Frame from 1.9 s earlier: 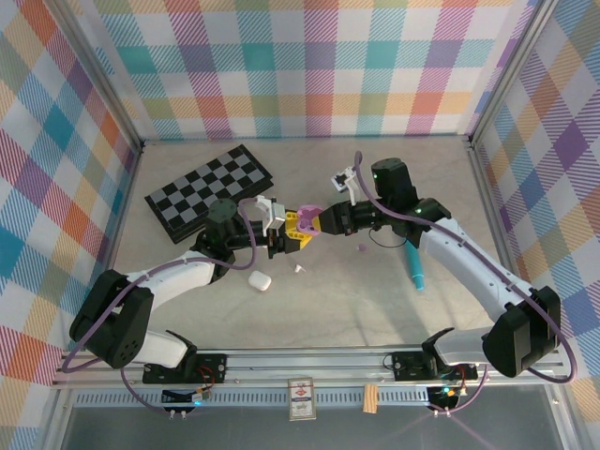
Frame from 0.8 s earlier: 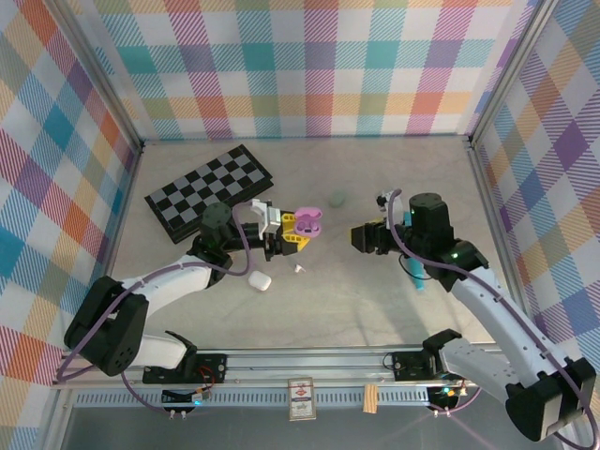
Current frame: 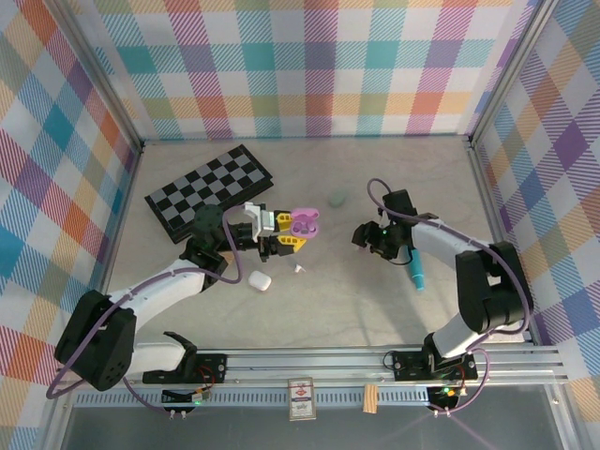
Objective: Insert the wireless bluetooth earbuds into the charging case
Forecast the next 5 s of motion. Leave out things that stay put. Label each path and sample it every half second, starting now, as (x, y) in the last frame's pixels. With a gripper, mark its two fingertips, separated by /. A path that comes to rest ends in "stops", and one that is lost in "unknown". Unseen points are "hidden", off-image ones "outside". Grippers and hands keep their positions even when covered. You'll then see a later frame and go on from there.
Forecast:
purple charging case: (305, 223) (305, 224) (305, 225) (300, 222) (295, 218) (292, 215) (292, 216) (296, 208) (302, 204) stops
robot's left gripper: (305, 225)/(306, 238) (305, 227)/(306, 239) (305, 228)/(306, 240) (301, 224)/(303, 236) (292, 216)/(294, 228) (292, 217)/(294, 229) (292, 218)/(294, 229) (296, 213)/(299, 224) (303, 207)/(307, 217) stops
robot's right gripper: (355, 242)/(370, 250) (350, 243)/(363, 252) (349, 234)/(360, 241) (353, 239)/(368, 242) (353, 241)/(364, 240) (353, 241)/(360, 240) (354, 238)/(357, 238) (345, 205)/(350, 205) (321, 197)/(324, 197) (295, 204)/(298, 204) (294, 201)/(297, 200)

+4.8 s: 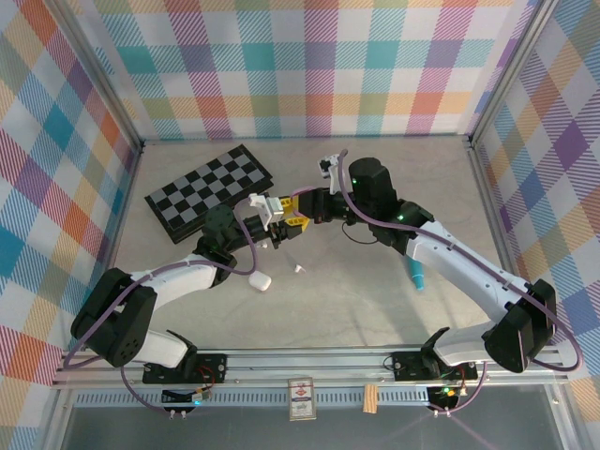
robot's right gripper: (294, 202)/(297, 201) (293, 200)/(297, 200) (294, 201)/(299, 200) (293, 204)/(300, 202) (294, 204)/(303, 202) (294, 209)/(303, 207) (296, 209)/(305, 207) (303, 204)/(315, 198) (295, 183)/(311, 178) (311, 197)/(328, 192) (316, 202)/(325, 211)

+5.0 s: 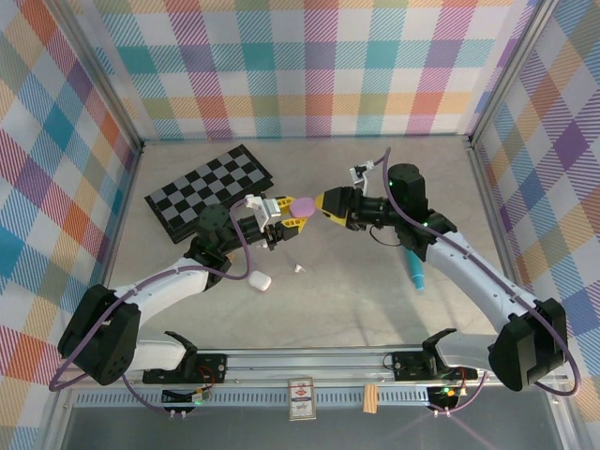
purple charging case: (302, 207) (314, 206) (327, 205) (339, 204) (339, 215) (343, 217) (344, 217) (344, 217) (344, 217) (344, 217) hidden
white charging case: (260, 280) (260, 280) (260, 280) (260, 280) (260, 280) (260, 280) (260, 280) (263, 271) (270, 256) (276, 243) (282, 237)
robot's left gripper: (301, 206)/(306, 217) (301, 206)/(305, 217) (296, 197)/(309, 229) (270, 211)/(293, 235) (234, 235)/(267, 235) (220, 267)/(252, 253) (239, 289)/(262, 265) (256, 286)/(265, 274) (255, 274)/(261, 265) (270, 239)/(277, 231) (273, 235)/(279, 226)
robot's right gripper: (316, 203)/(324, 211) (301, 204)/(303, 210) (307, 205)/(308, 208) (336, 203)/(340, 206) (336, 214)/(341, 217) (341, 205)/(359, 210) (345, 203)/(364, 207) (348, 209)/(368, 212) (339, 220)/(357, 221) (301, 250)/(314, 242) (283, 237)/(291, 233)

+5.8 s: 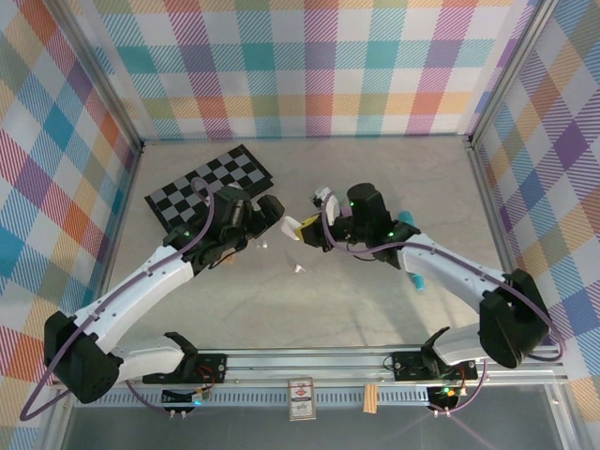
white charging case: (292, 228) (313, 225) (312, 234) (313, 234) (314, 235) (314, 240) (304, 246) (296, 248) stops
robot's left gripper: (253, 230)/(278, 209) (284, 212)/(307, 228) (306, 234)/(308, 252) (309, 241)/(310, 247) (313, 239)/(313, 244) (313, 247)/(313, 253) (302, 253)/(303, 259) (295, 254)/(296, 261) stops
robot's right gripper: (298, 231)/(300, 228) (320, 228)/(321, 224) (321, 237)/(321, 232) (320, 238)/(320, 233) (321, 238)/(322, 227) (317, 223)/(325, 202) (323, 204)/(339, 195) (296, 238)/(309, 235) (284, 257)/(295, 254) (287, 263)/(296, 261) (291, 271)/(298, 268)

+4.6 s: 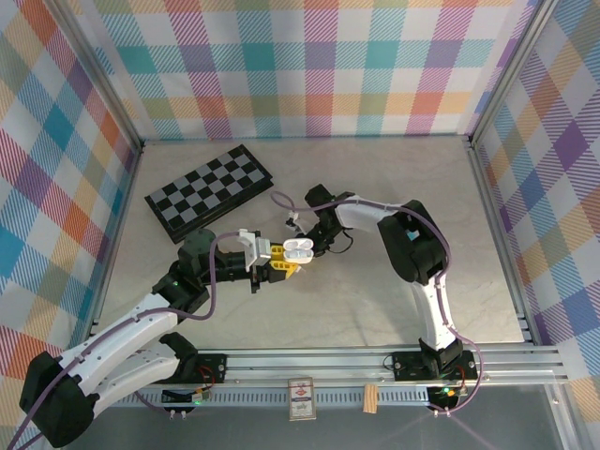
white earbud: (299, 269) (297, 272) (295, 275) (293, 278) (294, 278) hidden hidden hidden hidden hidden (304, 250)
robot's right gripper: (288, 265)/(297, 263) (291, 273)/(298, 270) (296, 277)/(303, 275) (293, 275)/(299, 273) (292, 276)/(298, 274) (294, 275)/(297, 273) (310, 251)/(313, 249) (328, 221)/(331, 218) (320, 234)/(322, 229) (312, 246)/(313, 241) (309, 250)/(310, 245)

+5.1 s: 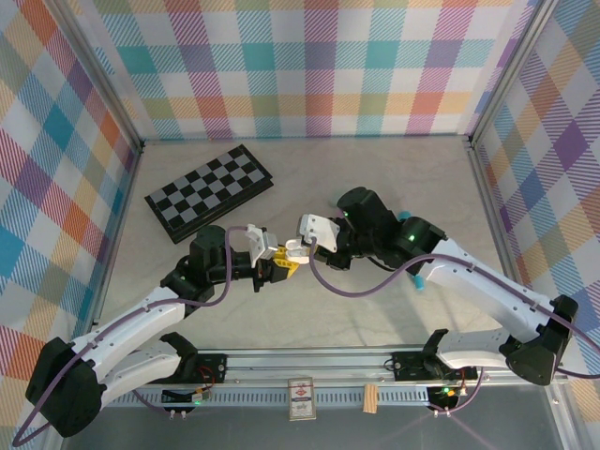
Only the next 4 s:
white charging case: (299, 250) (299, 250) (299, 248) (294, 246) stops
robot's right gripper: (309, 250)/(310, 246) (309, 255)/(310, 246) (311, 260)/(313, 242) (332, 219)/(343, 209) (288, 230)/(302, 227) (248, 244)/(261, 239) (254, 251)/(262, 246) (277, 268)/(284, 262) (304, 280)/(315, 274)

